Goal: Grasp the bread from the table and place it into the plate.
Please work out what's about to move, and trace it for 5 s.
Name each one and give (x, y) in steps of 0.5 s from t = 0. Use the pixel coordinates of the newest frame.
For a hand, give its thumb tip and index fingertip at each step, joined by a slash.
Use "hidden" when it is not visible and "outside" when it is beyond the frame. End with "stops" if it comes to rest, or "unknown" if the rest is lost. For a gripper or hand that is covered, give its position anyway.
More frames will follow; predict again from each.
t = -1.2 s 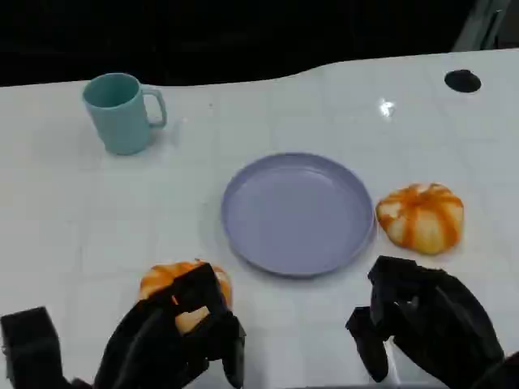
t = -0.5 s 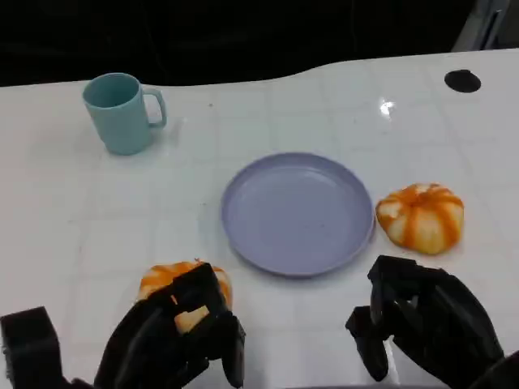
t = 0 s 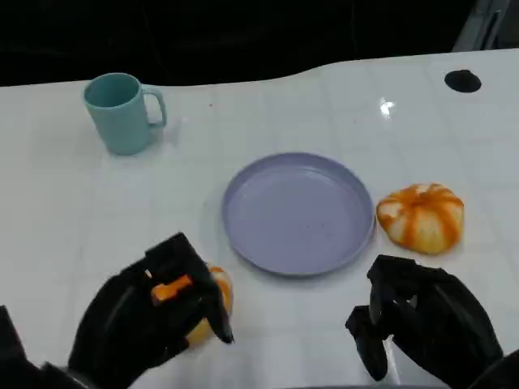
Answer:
orange-striped bread roll: (185, 304) (185, 304) (185, 304) (185, 304) (185, 303) (187, 299) (183, 284) (179, 269) (186, 221) (207, 177) (269, 179)
left robot hand: (214, 300)/(230, 340) (217, 320)/(237, 225) (194, 334)/(224, 237) (175, 343)/(211, 251) (177, 337)/(201, 272) (177, 330)/(199, 272) (180, 314)/(194, 259) (183, 297)/(189, 247) (190, 255)/(193, 204) (210, 216)/(213, 165) (269, 216)/(275, 165)

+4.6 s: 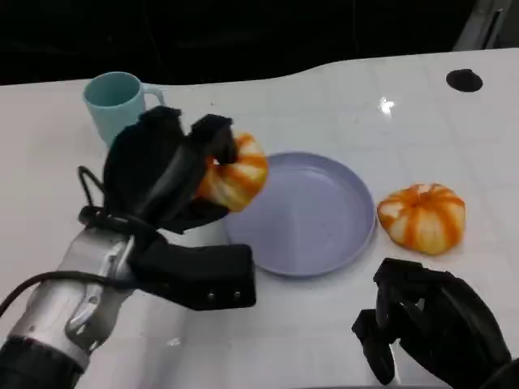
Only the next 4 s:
orange-striped bread roll: (223, 171) (281, 182) (289, 202) (295, 208) (301, 214) stops
left robot hand: (225, 211)/(229, 160) (280, 217)/(287, 167) (274, 230)/(301, 186) (273, 233)/(297, 180) (272, 237)/(293, 175) (259, 262)/(263, 254) (243, 294)/(236, 346) (239, 319)/(240, 382) (231, 320)/(234, 387)

